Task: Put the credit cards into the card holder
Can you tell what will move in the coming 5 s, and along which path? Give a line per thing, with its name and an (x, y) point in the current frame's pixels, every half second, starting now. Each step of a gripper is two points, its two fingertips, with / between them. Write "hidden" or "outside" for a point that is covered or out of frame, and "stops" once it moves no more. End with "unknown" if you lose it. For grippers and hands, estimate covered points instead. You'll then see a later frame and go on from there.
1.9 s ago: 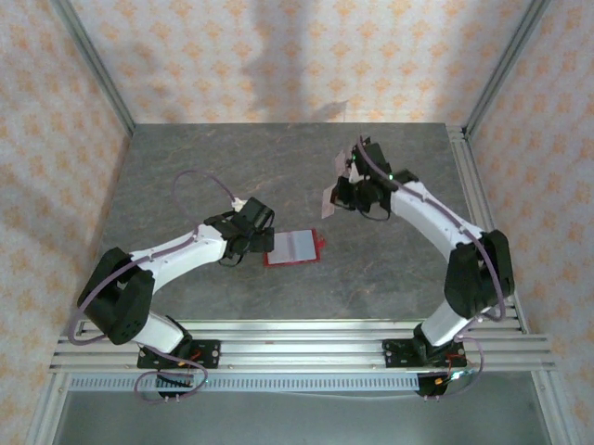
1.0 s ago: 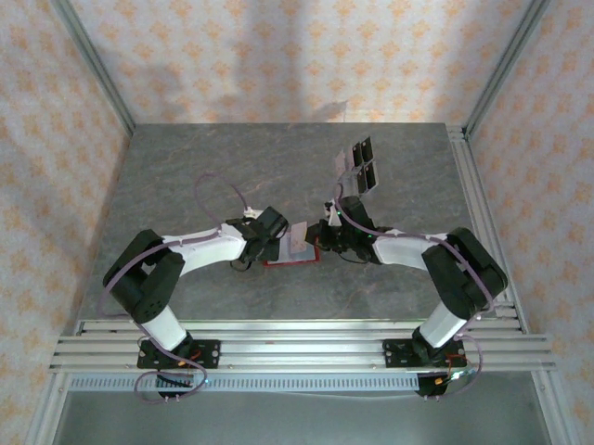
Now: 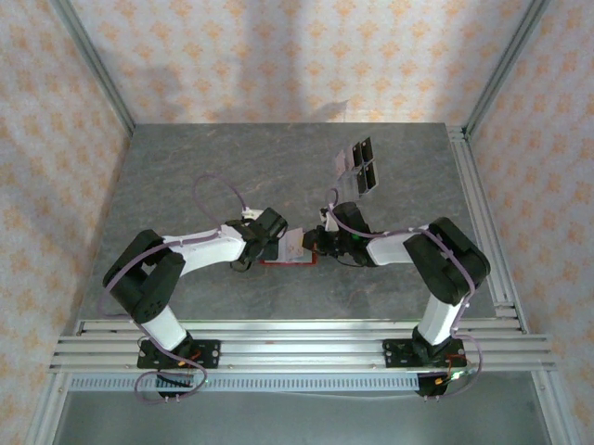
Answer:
pale pink credit card: (294, 244) (293, 244) (292, 243) (292, 242) (291, 243) (291, 245) (290, 245) (288, 245) (285, 245) (282, 246) (280, 247)
robot's left gripper: (235, 245)/(267, 247) (232, 245)/(265, 247) (230, 245)/(262, 246) (230, 245)/(262, 247) (230, 246)/(262, 247) (230, 246)/(262, 247) (230, 246)/(262, 247) (230, 246)/(262, 247) (229, 246)/(261, 247) (222, 246)/(255, 247) (218, 244)/(250, 243)
robot's right gripper: (301, 243)/(301, 243) (300, 244)/(300, 244) (300, 244)/(300, 244) (298, 241)/(298, 241) (297, 242)/(297, 242) (298, 247)/(298, 247) (296, 248)/(296, 248) (292, 248)/(292, 248) (290, 248)/(290, 248) (289, 243)/(297, 248) (299, 233)/(299, 233)

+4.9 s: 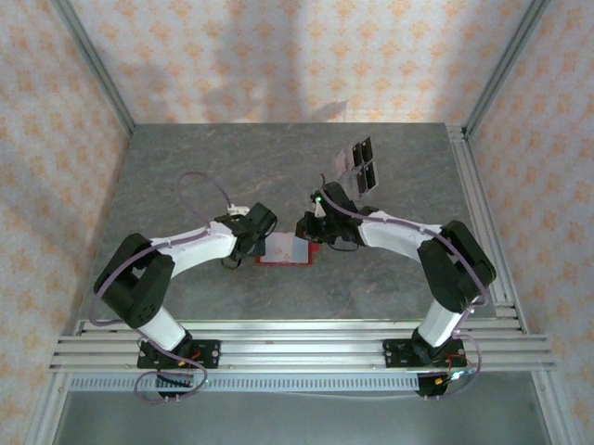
robot's right gripper: (297, 233)/(299, 234) (297, 248)/(297, 248) (297, 251)/(297, 251) (288, 250)/(288, 250) (286, 248)/(286, 248) (298, 248)/(298, 248) (296, 245)/(296, 245) (296, 244)/(296, 244) (293, 245)/(293, 245) (287, 245)/(287, 245) (286, 245)/(287, 245)

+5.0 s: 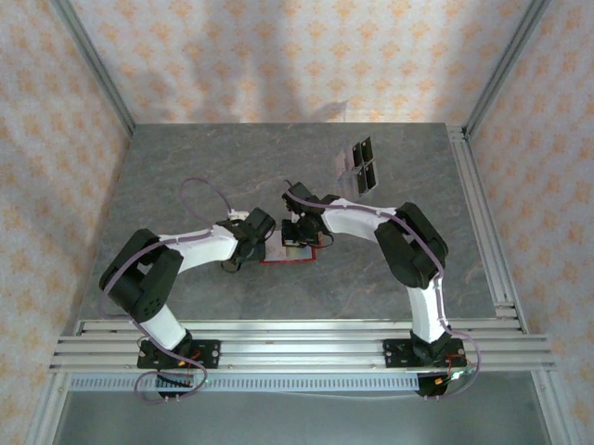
red card holder: (288, 246) (291, 246) (298, 246) (300, 247) (297, 248) stops
pale pink credit card: (276, 246) (279, 247) (287, 249) (289, 249) (286, 251) stops
robot's left gripper: (222, 249)/(254, 248) (221, 251)/(253, 249) (227, 250)/(260, 249) (228, 251)/(260, 250) (229, 252)/(262, 251) (230, 252)/(262, 251) (229, 248)/(262, 246) (242, 249)/(274, 250) (239, 245)/(271, 245) (234, 241)/(266, 241) (231, 246)/(264, 246)
robot's right gripper: (286, 244)/(287, 244) (302, 248)/(303, 248) (308, 239)/(308, 239) (297, 238)/(297, 238) (299, 243)/(299, 243) (293, 247)/(293, 247) (297, 236)/(297, 236) (310, 242)/(311, 242) (313, 245)/(313, 245) (306, 233)/(312, 235) (293, 235)/(301, 237)

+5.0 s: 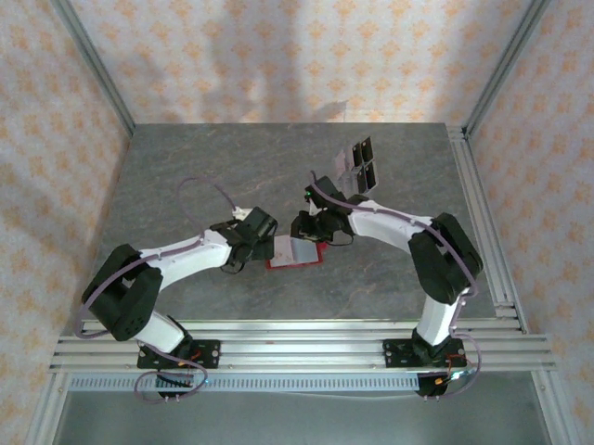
robot's left gripper: (231, 245)/(264, 245) (226, 255)/(259, 254) (225, 257)/(258, 257) (225, 247)/(257, 245) (226, 248)/(259, 245) (228, 251)/(260, 248) stops
robot's right gripper: (294, 235)/(301, 237) (288, 248)/(295, 250) (280, 247)/(288, 248) (293, 228)/(301, 229) (304, 240)/(313, 240) (303, 246)/(312, 246) (300, 248)/(309, 248) (295, 248)/(304, 248) (293, 248)/(302, 248) (290, 246)/(299, 247) (288, 241)/(297, 242)

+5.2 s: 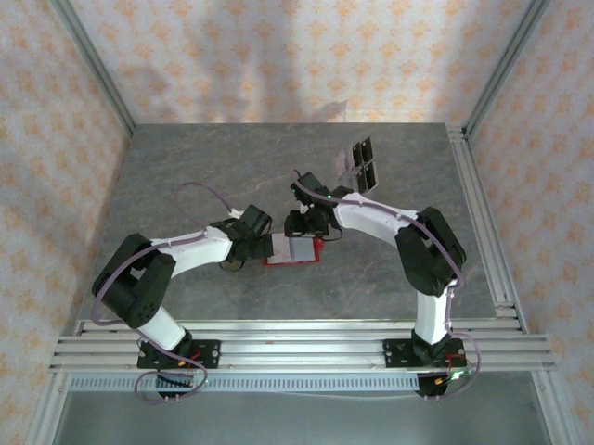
pale pink credit card: (279, 248) (279, 248) (279, 248) (279, 248) hidden hidden hidden hidden hidden (276, 235) (275, 235)
robot's left gripper: (232, 249)/(264, 246) (232, 249)/(264, 246) (232, 249)/(264, 246) (232, 249)/(264, 246) (243, 248)/(276, 250) (253, 255)/(286, 262) (256, 257)/(287, 265) (254, 252)/(286, 257) (252, 251)/(285, 255) (244, 244)/(278, 245) (222, 248)/(255, 245)
robot's right gripper: (290, 233)/(303, 234) (295, 232)/(308, 231) (295, 238)/(308, 238) (287, 240)/(299, 241) (286, 240)/(299, 241) (286, 240)/(298, 241) (285, 240)/(297, 241) (285, 240)/(297, 241) (287, 217)/(299, 219) (296, 230)/(308, 233) (304, 230)/(317, 233)

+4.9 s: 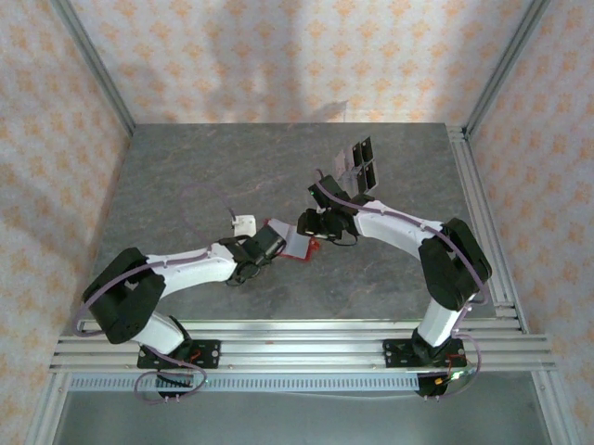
robot's left gripper: (225, 247)/(258, 245) (225, 238)/(259, 236) (237, 229)/(270, 229) (238, 229)/(271, 229) (238, 217)/(271, 216) (248, 198)/(279, 198) stops
robot's right gripper: (302, 230)/(315, 232) (308, 237)/(321, 239) (315, 239)/(325, 239) (335, 234)/(342, 234) (331, 172)/(343, 173) (335, 165)/(346, 165) (339, 165)/(348, 166) (340, 166)/(346, 166) (342, 166)/(345, 166) (343, 166)/(343, 166) (341, 162)/(341, 162)

